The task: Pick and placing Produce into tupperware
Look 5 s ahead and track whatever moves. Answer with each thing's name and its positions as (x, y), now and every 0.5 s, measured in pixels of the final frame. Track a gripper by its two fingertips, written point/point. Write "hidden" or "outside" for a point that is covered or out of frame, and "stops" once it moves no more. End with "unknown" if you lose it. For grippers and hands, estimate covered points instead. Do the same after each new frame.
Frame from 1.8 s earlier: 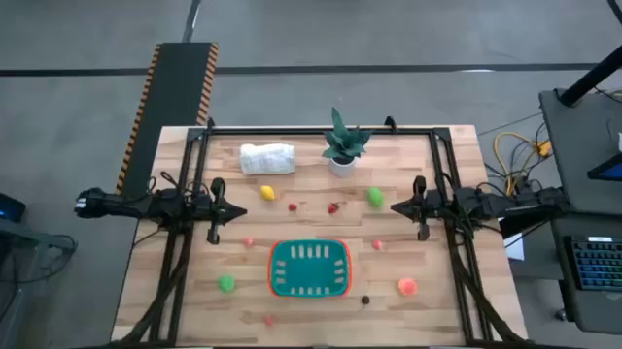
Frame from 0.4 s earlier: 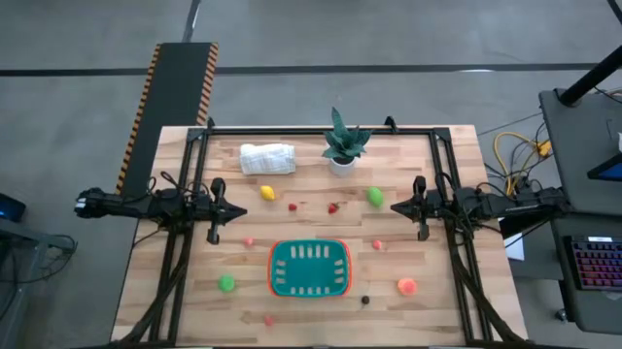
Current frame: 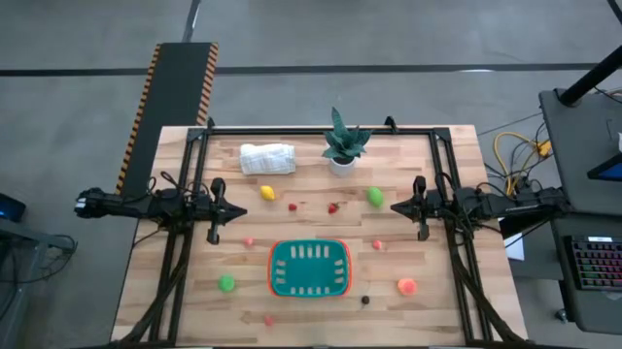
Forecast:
robot's left gripper: (247, 213)/(247, 213) (247, 213)/(247, 213) (247, 213)/(247, 213) (247, 213)/(247, 213) (247, 213)/(247, 213) (247, 213)/(247, 213) (246, 211)/(246, 211) (244, 206)/(244, 206) (235, 191)/(235, 191) (247, 188)/(248, 199) (248, 188)/(249, 200)
robot's right gripper: (390, 207)/(390, 207) (390, 207)/(390, 207) (390, 207)/(390, 207) (390, 207)/(390, 207) (390, 207)/(390, 207) (390, 207)/(390, 207) (392, 203)/(392, 203) (398, 206)/(394, 193) (392, 197)/(391, 178) (374, 194)/(379, 178) (370, 187)/(380, 177)

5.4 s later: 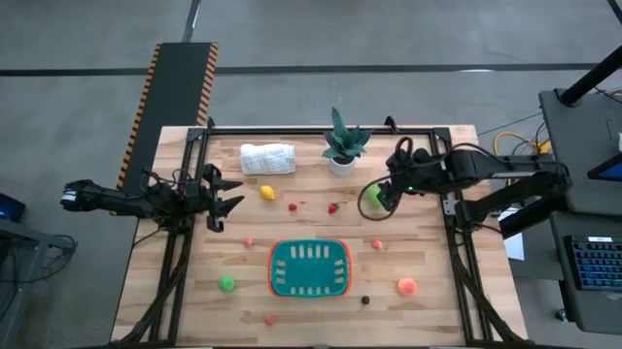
robot's right gripper: (378, 185)/(389, 172) (377, 179)/(394, 164) (376, 180)/(393, 166) (369, 189)/(384, 175) (370, 196)/(386, 183) (366, 199)/(381, 187) (365, 200)/(380, 188) stops

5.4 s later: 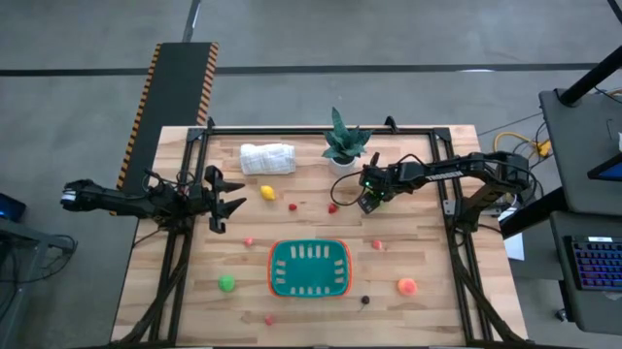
green mango: (375, 197) (375, 196) (375, 188) (373, 186) (370, 186) (366, 198) (362, 214) (359, 229) (351, 236) (340, 245) (336, 246)
robot's right gripper: (368, 200)/(377, 194) (368, 200)/(376, 194) (365, 194)/(374, 188) (364, 186)/(371, 180) (361, 191)/(366, 183) (358, 206)/(360, 195) (358, 222)/(358, 210) (351, 239)/(349, 226) (342, 246)/(341, 232) (334, 256)/(332, 243) (328, 255)/(326, 242)

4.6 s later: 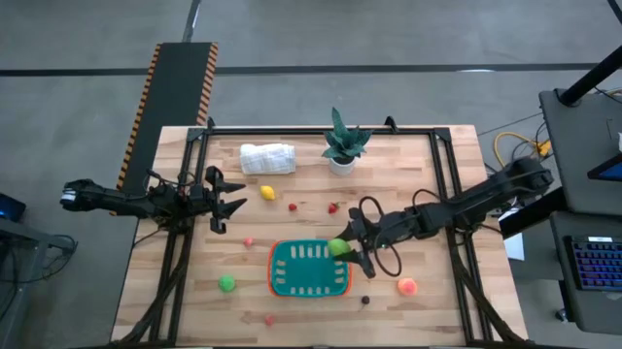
green mango: (338, 247) (335, 245) (319, 247) (314, 247) (317, 249) (318, 253) (320, 257) (320, 259) (318, 261) stops
robot's right gripper: (332, 257)/(330, 244) (327, 254)/(326, 242) (311, 256)/(311, 243) (311, 256)/(314, 242) (313, 259)/(316, 246) (315, 261)/(318, 248) (317, 268)/(320, 255) stops

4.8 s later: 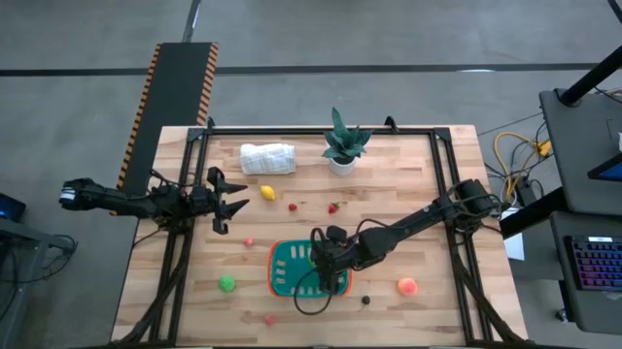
green mango: (320, 263) (321, 268) (322, 272) (325, 277) stops
robot's right gripper: (315, 269)/(317, 256) (315, 268)/(317, 254) (313, 262)/(315, 246) (324, 254)/(325, 238) (341, 251)/(343, 236) (354, 249)/(356, 234) (380, 239)/(383, 226) (383, 247)/(387, 236) (380, 252)/(386, 236) (373, 254)/(380, 236) (372, 255)/(379, 237)

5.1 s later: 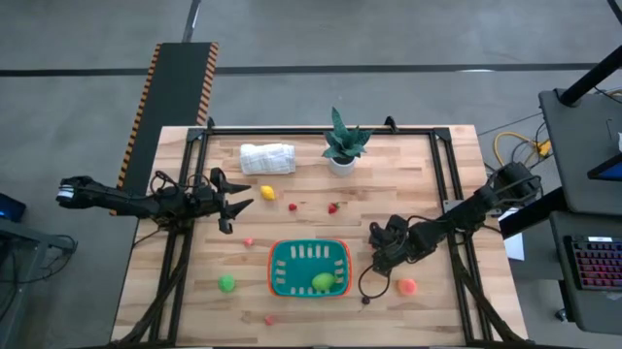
small pink fruit: hidden hidden hidden hidden hidden hidden (368, 246) (361, 250) (349, 254) (332, 258) hidden
robot's right gripper: (371, 254)/(378, 237) (371, 254)/(378, 236) (371, 254)/(379, 237) (373, 253)/(378, 241) (375, 249)/(377, 244) (375, 248)/(376, 245) (363, 248)/(364, 244) (360, 254)/(359, 250) (350, 261)/(350, 256) (332, 261)/(332, 256) (324, 260)/(325, 256)

